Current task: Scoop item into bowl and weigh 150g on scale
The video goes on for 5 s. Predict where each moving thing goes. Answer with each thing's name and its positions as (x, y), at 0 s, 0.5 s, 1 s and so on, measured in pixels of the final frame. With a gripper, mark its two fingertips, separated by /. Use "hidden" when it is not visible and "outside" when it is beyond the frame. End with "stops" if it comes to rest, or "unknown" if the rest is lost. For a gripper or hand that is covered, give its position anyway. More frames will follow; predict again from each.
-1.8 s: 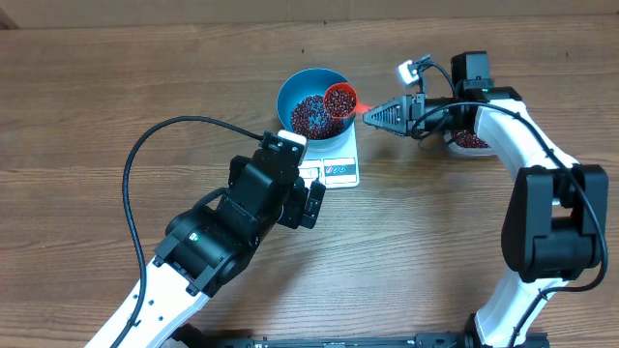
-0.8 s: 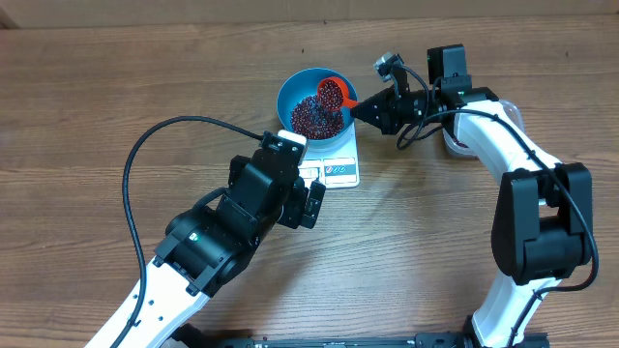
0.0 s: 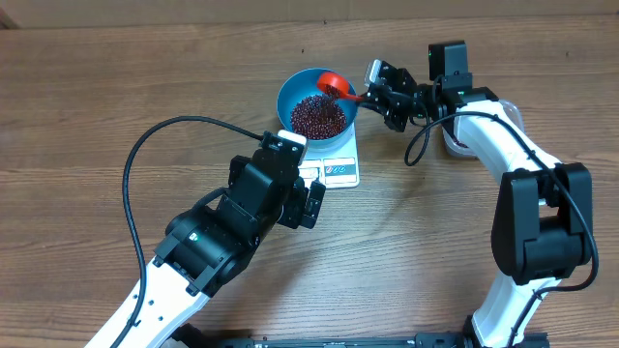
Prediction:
red measuring scoop: (336, 87) (336, 93) (365, 76) (470, 84) (496, 109) stops
robot's right gripper: (359, 101)/(359, 101) (359, 103)/(359, 103) (385, 97)/(385, 97) (489, 110)/(489, 110) (496, 127)/(497, 127) (493, 124)/(501, 125) (495, 124)/(500, 124) (495, 124)/(500, 124) (496, 123)/(499, 123) (498, 123)/(498, 123) (498, 129)/(498, 129)

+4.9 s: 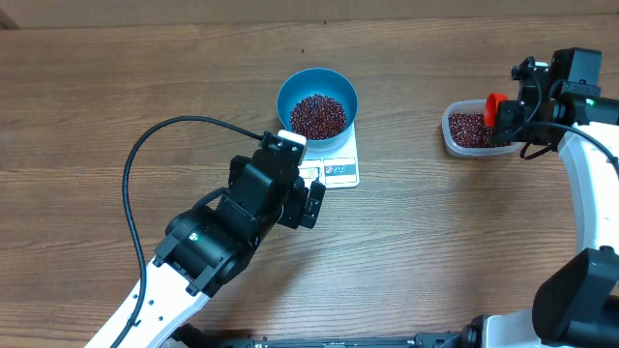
red measuring scoop: (496, 110) (489, 119) (481, 129) (472, 134) (468, 133) (468, 132) (472, 128) (473, 125) (472, 122) (451, 117) (392, 110)
robot's right gripper: (499, 123)/(499, 123) (492, 142)/(492, 142) (486, 145)/(486, 145) (470, 148)/(470, 148) (466, 143)/(466, 143) (468, 145)/(468, 145) (478, 140)/(478, 140) (492, 139)/(492, 139) (488, 136)/(488, 136) (468, 131)/(468, 131) (408, 127)/(408, 127)

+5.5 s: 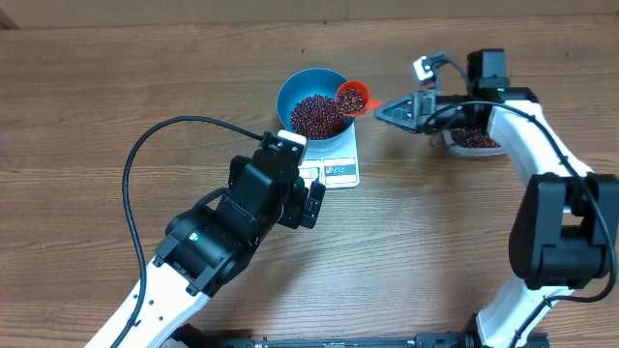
red measuring scoop: (356, 100) (329, 99) (325, 88) (326, 77) (327, 78) (358, 104) (389, 130) (470, 123) (500, 122) (490, 129) (496, 124)
robot's right gripper: (376, 115)/(376, 115) (343, 112)/(343, 112) (344, 109)/(344, 109) (348, 89)/(348, 89) (349, 95)/(349, 95) (359, 109)/(359, 109) (410, 144)/(410, 144) (480, 138)/(480, 138) (504, 137)/(504, 137) (495, 143)/(495, 143) (502, 136)/(502, 136)

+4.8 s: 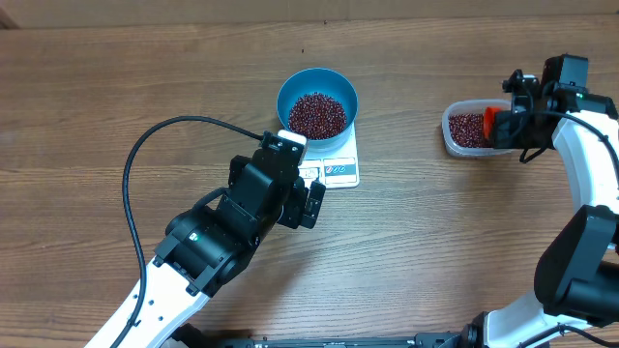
red measuring scoop: (493, 125) (500, 123) (490, 126) (481, 130) (470, 130) (467, 132) (466, 132) (467, 133) (478, 131) (451, 118) (417, 107)
robot's right gripper: (498, 135)/(498, 135) (503, 137)/(503, 137) (495, 140)/(495, 140) (480, 146)/(480, 146) (468, 146)/(468, 146) (467, 148)/(467, 148) (465, 148)/(465, 148) (474, 151)/(474, 151) (489, 148)/(489, 148) (490, 132)/(490, 132) (429, 130)/(429, 130)

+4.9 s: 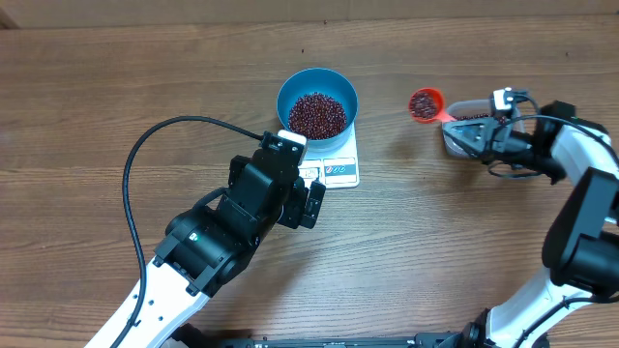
red measuring scoop: (429, 106) (369, 111) (358, 95) (331, 101) (331, 98) stops
robot's right gripper: (442, 129)/(442, 129) (390, 132)/(390, 132) (378, 113)/(378, 113) (350, 117)/(350, 117) (350, 117)/(350, 117) (353, 113)/(353, 113) stops

